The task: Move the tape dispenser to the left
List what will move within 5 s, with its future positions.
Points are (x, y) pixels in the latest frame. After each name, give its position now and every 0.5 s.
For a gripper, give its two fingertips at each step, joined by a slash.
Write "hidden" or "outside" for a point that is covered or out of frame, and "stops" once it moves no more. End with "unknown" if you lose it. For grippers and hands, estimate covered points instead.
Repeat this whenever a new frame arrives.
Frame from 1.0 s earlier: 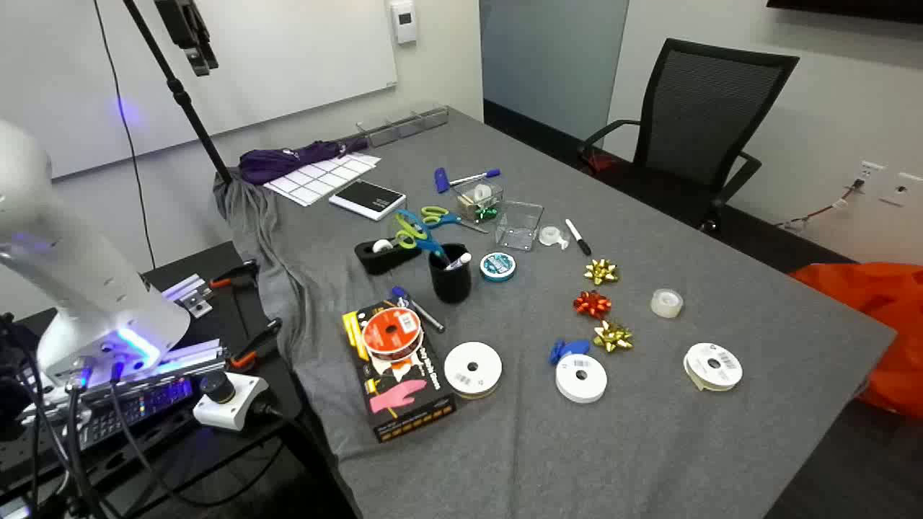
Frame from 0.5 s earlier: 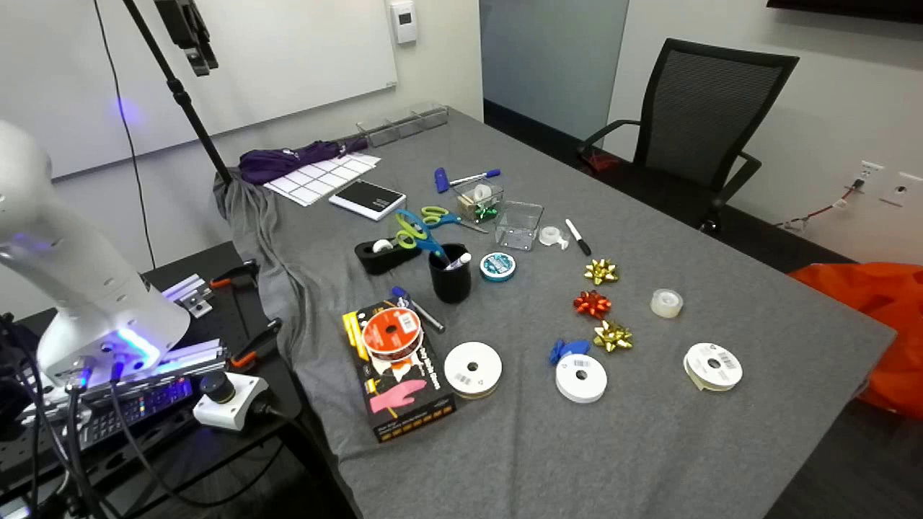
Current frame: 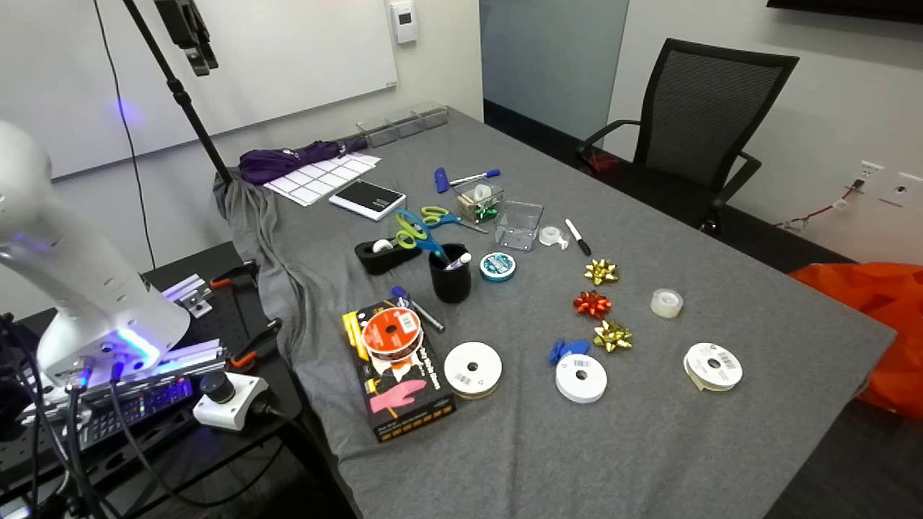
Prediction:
gripper: (207, 71)/(214, 65) (213, 85)/(219, 78) (237, 111)/(234, 97) (266, 129)/(255, 107) (307, 152)/(295, 130) (311, 155)/(299, 134) (338, 206)/(326, 185) (359, 243)/(345, 223) (380, 262)/(365, 243) (387, 271)/(374, 257) (387, 265)/(375, 252)

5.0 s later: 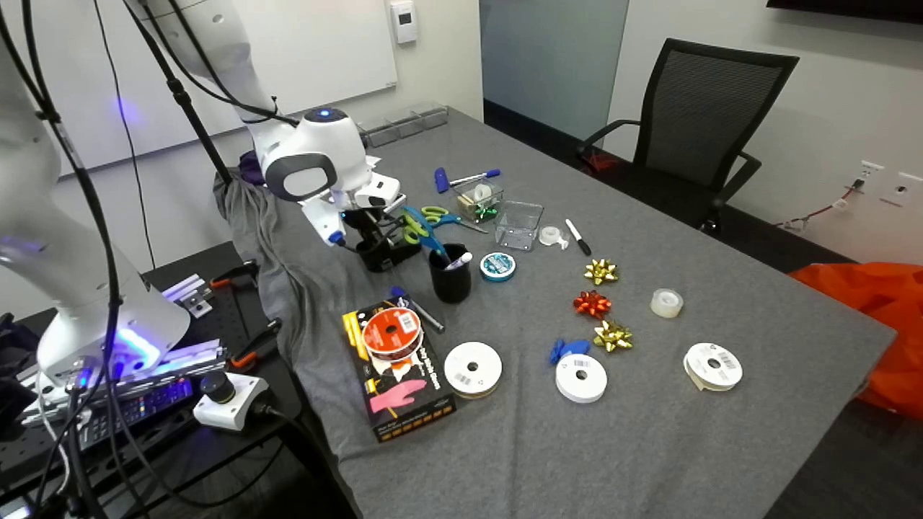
black tape dispenser: (388, 249) (367, 216) (349, 196) (333, 199) (318, 203) (312, 211) stops
gripper: (387, 265)/(375, 252) (364, 231)/(352, 217) (346, 210)/(335, 197) (337, 213)/(324, 202) (318, 214)/(304, 208) (314, 219)/(301, 214) (309, 233)/(292, 224) (312, 230)/(294, 221) (303, 226)/(283, 217) (293, 221)/(272, 209) (290, 214)/(268, 201)

